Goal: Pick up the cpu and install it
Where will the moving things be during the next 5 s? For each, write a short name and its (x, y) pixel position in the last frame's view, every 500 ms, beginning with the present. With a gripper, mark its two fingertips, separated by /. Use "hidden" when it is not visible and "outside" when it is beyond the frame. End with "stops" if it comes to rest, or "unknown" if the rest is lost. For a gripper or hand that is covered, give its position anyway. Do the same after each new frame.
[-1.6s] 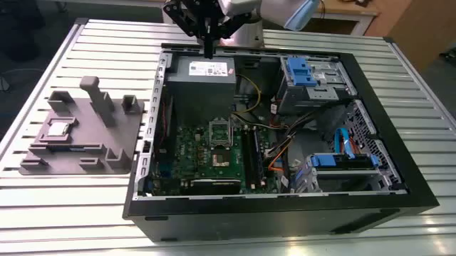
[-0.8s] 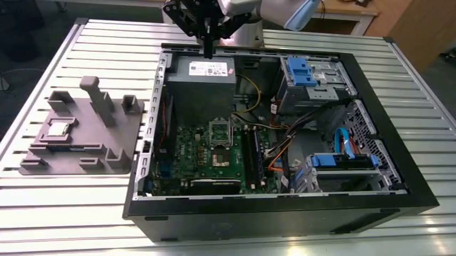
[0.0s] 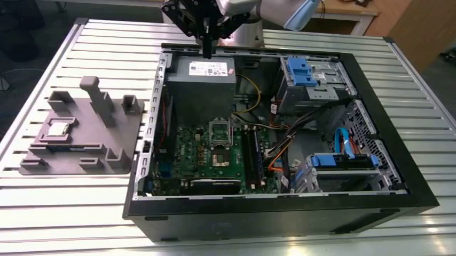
gripper: (210, 55)/(209, 55) (209, 55)/(209, 55) (209, 55)/(208, 55) (207, 55)/(207, 55) (204, 55)/(204, 55) (202, 55)/(202, 55) (201, 55)/(201, 55) (200, 55)/(199, 55) (198, 55)/(197, 55) stops

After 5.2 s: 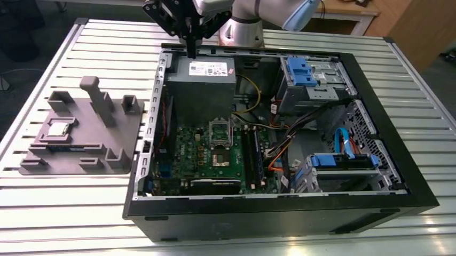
gripper: (195, 55)/(195, 55) (194, 55)/(194, 55) (193, 55)/(193, 55) (191, 55)/(191, 55) (189, 55)/(188, 55) (187, 55)/(187, 55) (185, 55)/(184, 55) (183, 55)/(183, 55) (181, 55)/(180, 55) (179, 55)/(179, 54) (177, 54)/(176, 54)

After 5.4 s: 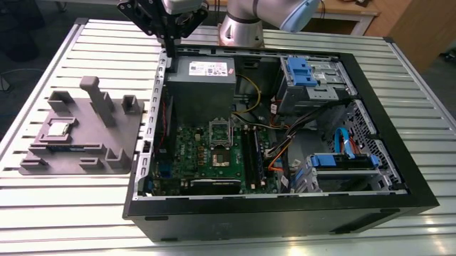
gripper: (175, 54)/(175, 54) (173, 54)/(173, 54) (171, 54)/(171, 54) (170, 54)/(169, 54) (169, 54)/(169, 54) (169, 54)/(168, 54) (168, 54)/(168, 54) (166, 54)/(165, 54) stops

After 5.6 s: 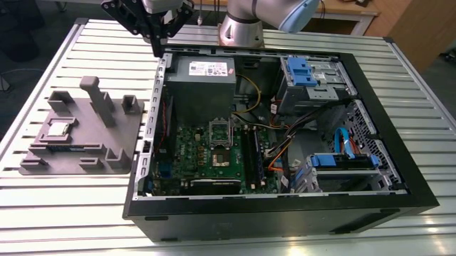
gripper: (163, 54)/(162, 54) (162, 54)/(162, 54) (161, 54)/(160, 54) (159, 54)/(159, 54) (158, 54)/(158, 54) (158, 54)/(157, 54) (157, 54)/(157, 54) stops

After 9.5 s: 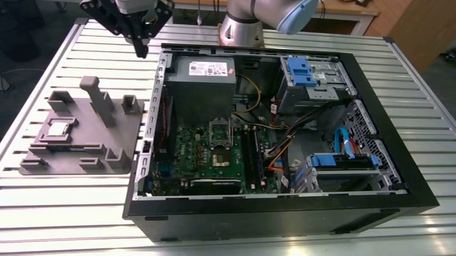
gripper: (146, 54)/(146, 54) (145, 54)/(145, 54) (144, 54)/(144, 54) (144, 54)/(143, 54) (143, 54)/(142, 54) (141, 54)/(141, 54) (140, 54)/(140, 54) (139, 54)/(138, 54) stops

